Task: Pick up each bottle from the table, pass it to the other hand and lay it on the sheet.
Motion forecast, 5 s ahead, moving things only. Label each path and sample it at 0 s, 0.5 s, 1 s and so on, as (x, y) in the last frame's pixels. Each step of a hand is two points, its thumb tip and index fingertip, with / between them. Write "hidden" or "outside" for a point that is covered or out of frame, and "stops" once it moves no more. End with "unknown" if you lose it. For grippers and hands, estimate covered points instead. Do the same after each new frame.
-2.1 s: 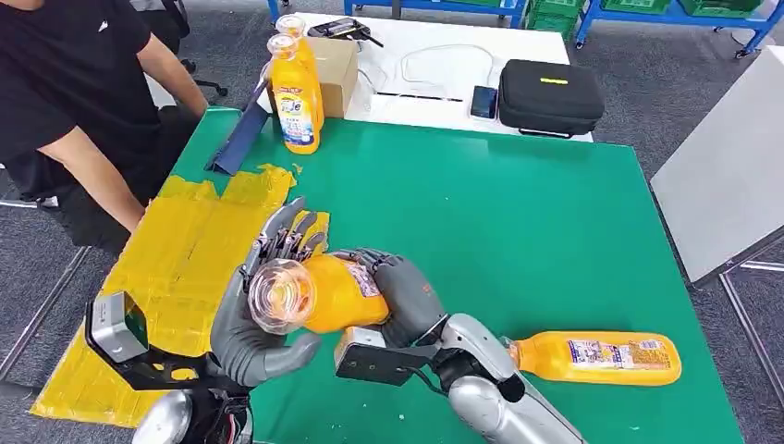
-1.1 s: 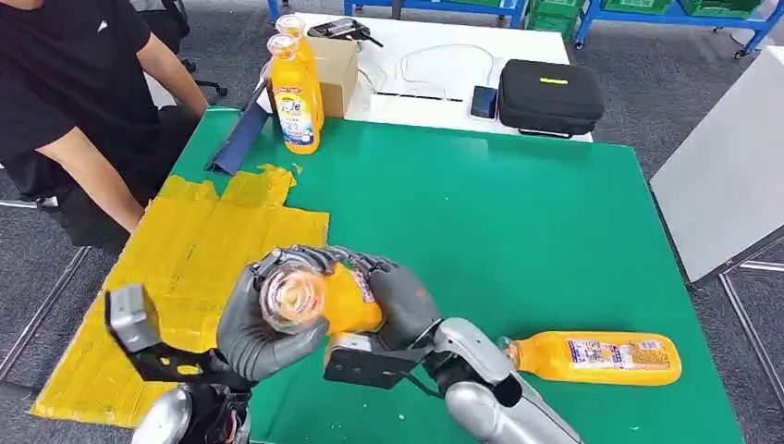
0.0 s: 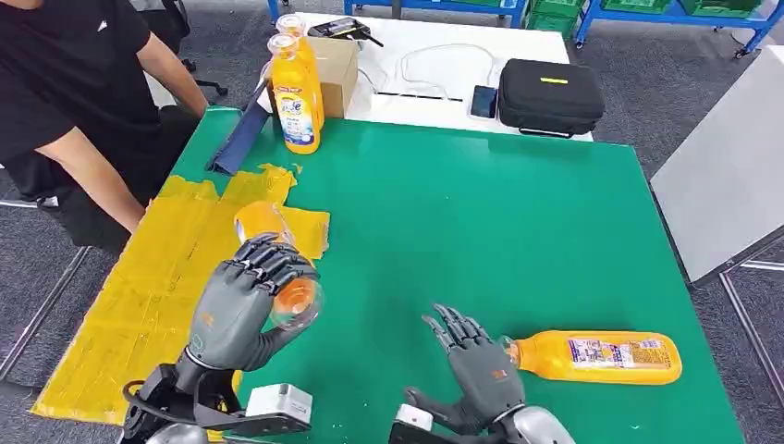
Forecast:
orange Tide detergent bottle: (273, 254) (280, 277) (283, 313) (278, 316) (274, 319) (270, 323) (268, 317) (267, 311) (255, 306) (226, 303) (190, 295)
left robot hand: (306, 321)/(317, 275) (301, 329)/(311, 296) (284, 347)/(298, 325) (276, 349)/(271, 299) (267, 351)/(245, 274) (258, 353)/(218, 248) (246, 338)/(220, 258) (233, 323)/(222, 268) (224, 316)/(223, 274) (221, 320)/(222, 277) (224, 319)/(240, 268)
right robot hand: (408, 392)/(423, 316) (448, 403)/(473, 319) (502, 422)/(535, 321) (533, 429)/(561, 345) (564, 436)/(588, 368) (595, 442)/(614, 391) outside outside outside outside (681, 400)/(717, 329)
human hand: outside outside outside outside outside (265, 221)/(288, 235) (245, 230)/(266, 247) (225, 240)/(244, 259) (207, 253)/(217, 278) (191, 272)/(182, 309) (154, 270)/(141, 309)

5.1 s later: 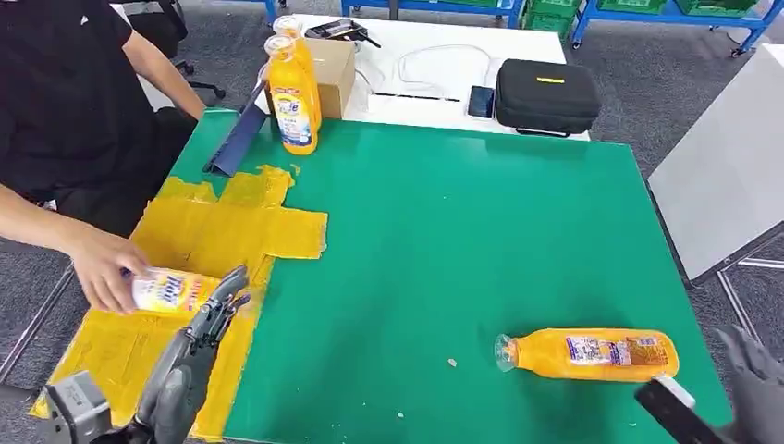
orange Tide detergent bottle: (183, 293) (23, 285) (12, 217) (170, 131) (272, 119) (288, 120) stops
orange Tide detergent bottle: (593, 356) (593, 356) (593, 356) (593, 356) (593, 356) (593, 356) (593, 356) (630, 404) (656, 432) (574, 376) (501, 300)
left robot hand: (225, 319)/(245, 266) (227, 315)/(250, 261) (237, 308)/(260, 251) (237, 309)/(258, 251) (239, 305)/(260, 247) (247, 296)/(267, 232) (249, 287)/(276, 218) (261, 282)/(290, 211) (260, 296)/(289, 223) (250, 319)/(282, 245) (242, 295)/(271, 203)
right robot hand: (681, 400)/(717, 329) (583, 386)/(612, 318) (597, 400)/(610, 336) (633, 405)/(647, 346) (632, 389)/(658, 335) (588, 375)/(610, 319) (557, 377)/(565, 318) (593, 422)/(589, 370) (630, 439)/(637, 405) (546, 386)/(575, 334) (469, 312)/(521, 271)
human hand: (146, 269)/(132, 308) (27, 255)/(10, 304) (10, 198)/(32, 242) (183, 145)/(206, 167) (279, 136)/(299, 144) (179, 136)/(183, 145) outside outside outside outside outside

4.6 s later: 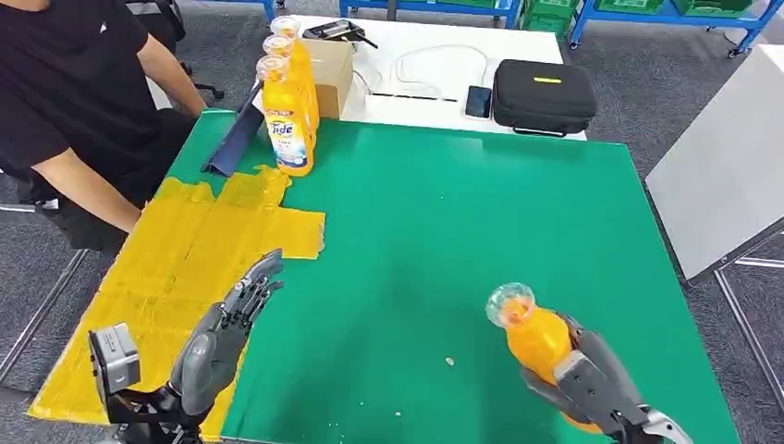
orange Tide detergent bottle: (552, 361) (488, 285) (429, 266) (410, 260) (407, 258) (391, 257) (389, 240) (381, 230) (357, 232) (348, 231) (344, 229)
left robot hand: (247, 324)/(281, 250) (240, 288)/(268, 191) (287, 296)/(273, 176) (310, 300)/(278, 174) (321, 303)/(291, 181) (328, 305)/(301, 191) (338, 291)/(312, 181) (344, 280)/(311, 166) (342, 270)/(306, 157) (339, 254)/(311, 160) (336, 236)/(318, 165)
right robot hand: (523, 372)/(557, 314) (456, 297)/(512, 260) (404, 290)/(443, 232) (391, 289)/(417, 224) (385, 287)/(395, 219) (372, 287)/(379, 219) (364, 262)/(404, 210) (355, 253)/(401, 197) (337, 263)/(372, 196) (332, 264)/(355, 193) (330, 262)/(343, 189)

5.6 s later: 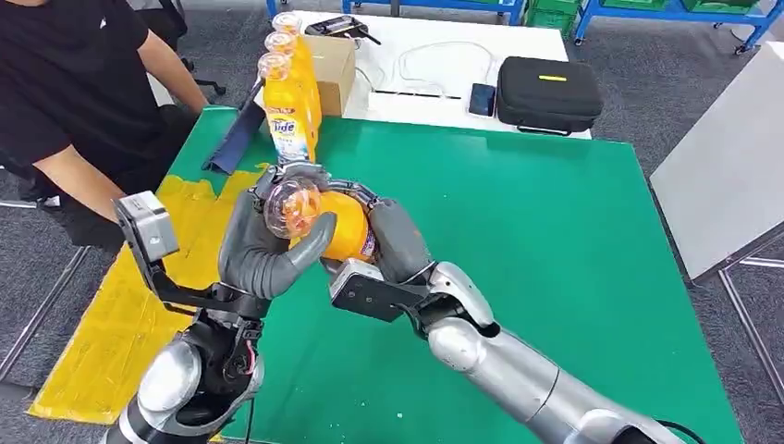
orange Tide detergent bottle: (338, 227) (341, 229) (342, 229) (342, 233) (341, 237) (325, 235) (285, 231) (201, 229) (172, 274) (181, 298) (209, 318)
left robot hand: (332, 216)/(326, 172) (339, 226)/(327, 167) (352, 236)/(323, 146) (347, 232)/(336, 172) (344, 229)/(338, 203) (331, 232)/(325, 207) (295, 240)/(288, 216) (256, 242)/(244, 224) (251, 324)/(267, 288) (254, 346)/(267, 313) (264, 361)/(280, 322)
right robot hand: (327, 260)/(328, 184) (331, 264)/(331, 184) (334, 264)/(325, 183) (334, 268)/(321, 184) (331, 272)/(321, 186) (342, 292)/(336, 208) (370, 341)/(372, 262) (418, 395)/(423, 312) (616, 426)/(609, 315) (668, 415)/(666, 309) (646, 394)/(651, 298)

